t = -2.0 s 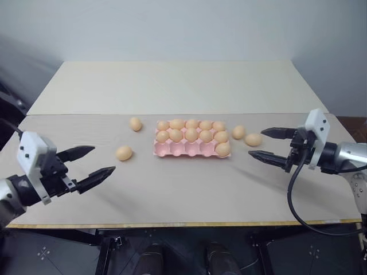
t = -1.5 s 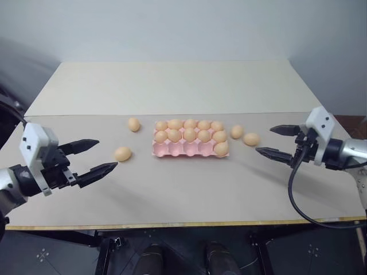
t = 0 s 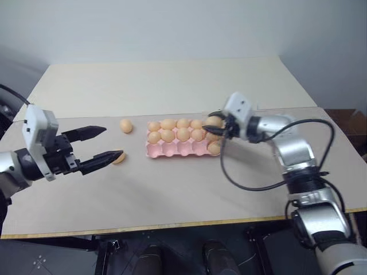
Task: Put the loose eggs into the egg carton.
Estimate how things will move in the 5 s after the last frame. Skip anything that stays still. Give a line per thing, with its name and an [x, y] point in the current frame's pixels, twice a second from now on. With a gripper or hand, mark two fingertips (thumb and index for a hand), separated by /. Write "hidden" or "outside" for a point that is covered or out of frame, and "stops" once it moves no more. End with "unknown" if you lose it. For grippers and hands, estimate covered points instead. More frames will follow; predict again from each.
brown egg: [214, 124] [202, 146] [204, 147] [202, 147] [201, 147] [200, 147] stops
brown egg: hidden [233, 130] [236, 131] [233, 130] [230, 126] [226, 120] [228, 113] [231, 116] [234, 119] [241, 115] [227, 116]
left gripper: [107, 129]/[124, 151] [106, 130]/[122, 151] [97, 132]/[113, 152] [96, 132]/[112, 152] [95, 132]/[112, 153] [94, 133]/[111, 154] [94, 134]/[111, 155] [95, 134]/[113, 155] stops
right gripper: [208, 115]/[202, 127] [208, 129]/[198, 147] [254, 122]/[239, 144] [254, 123]/[240, 141] [244, 123]/[233, 136] [234, 123]/[228, 130] [230, 122]/[223, 129] [237, 116]/[226, 127] [244, 111]/[228, 125] [240, 107]/[225, 114] [241, 107]/[231, 114]

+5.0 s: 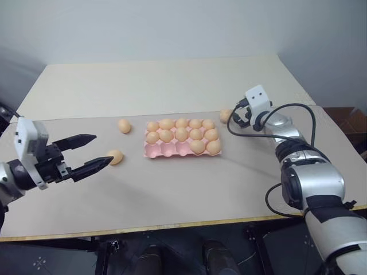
brown egg: [227, 116] [221, 115] [229, 115] [229, 115] [229, 116] [229, 116] [228, 117] [226, 119] [222, 118] stops
left gripper: [97, 136]/[114, 157] [96, 139]/[114, 160] [90, 140]/[108, 160] [88, 139]/[107, 160] [87, 140]/[106, 162] [85, 141]/[104, 162] [82, 142]/[102, 163] [82, 144]/[102, 165] [88, 147]/[108, 167] [95, 150]/[114, 169] [100, 147]/[118, 167]
right gripper: [241, 107]/[231, 114] [235, 105]/[223, 111] [235, 109]/[219, 112] [233, 109]/[218, 113] [235, 111]/[220, 115] [235, 112]/[221, 117] [234, 113]/[220, 118] [232, 114]/[218, 120] [233, 105]/[220, 111] [234, 96]/[222, 103] [246, 103]/[230, 116]

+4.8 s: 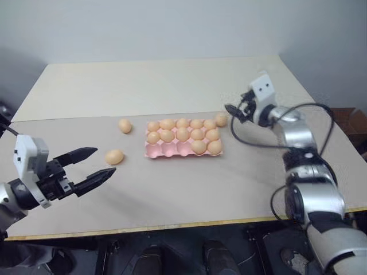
brown egg: [221, 120] [221, 119] [221, 118] [243, 137] [248, 135] [254, 131] [253, 132] [237, 116] [202, 131] [185, 146] [186, 147]
left gripper: [98, 149]/[116, 168] [103, 145]/[120, 165] [107, 143]/[122, 164] [107, 144]/[122, 164] [107, 143]/[122, 164] [98, 148]/[115, 170] [95, 148]/[112, 170] [99, 143]/[116, 165] [103, 139]/[119, 162] [105, 139]/[120, 163] [97, 145]/[113, 167]
right gripper: [241, 95]/[225, 106] [253, 116]/[238, 132] [258, 125]/[245, 144] [259, 125]/[245, 145] [257, 129]/[245, 147] [253, 120]/[239, 131] [254, 125]/[241, 133] [231, 108]/[219, 117] [195, 118]/[183, 129] [192, 113]/[177, 128] [232, 120]/[218, 140]
human hand: outside outside [189, 103]/[199, 108] [241, 141]/[252, 139] outside outside outside outside outside outside outside

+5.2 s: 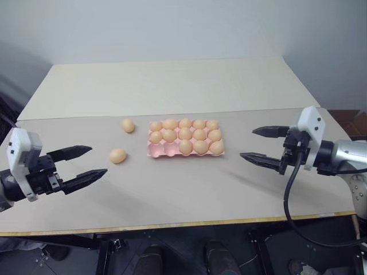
brown egg: [201, 147] [204, 147] [202, 147] [205, 147] [206, 147] [203, 147] [205, 147] [209, 148] [207, 147] stops
brown egg: [185, 147] [189, 147] [188, 147] [190, 147] [190, 147] [188, 147] [190, 147] [193, 147] [192, 147] stops
brown egg: [118, 156] [121, 155] [122, 155] [128, 144] [171, 137] [173, 148] [175, 148] [178, 147] [176, 148] stops
brown egg: [128, 125] [131, 124] [131, 124] [132, 124] [134, 124] [131, 125] [134, 124] [137, 123] [136, 124] hidden [128, 117]
left gripper: [92, 148]/[108, 170] [96, 136]/[117, 152] [121, 148]/[135, 160] [127, 138]/[139, 148] [170, 129]/[182, 143] [139, 116]/[153, 136] [95, 142]/[111, 161] [106, 120]/[127, 128] [130, 109]/[147, 107] [128, 121]/[144, 120] [120, 116]/[135, 116]
right gripper: [252, 132]/[240, 154] [247, 129]/[235, 152] [245, 127]/[233, 151] [251, 125]/[236, 148] [252, 125]/[236, 148] [256, 125]/[239, 147] [253, 127]/[239, 147] [253, 122]/[239, 143] [255, 120]/[240, 142] [259, 120]/[242, 142] [260, 117]/[243, 137]

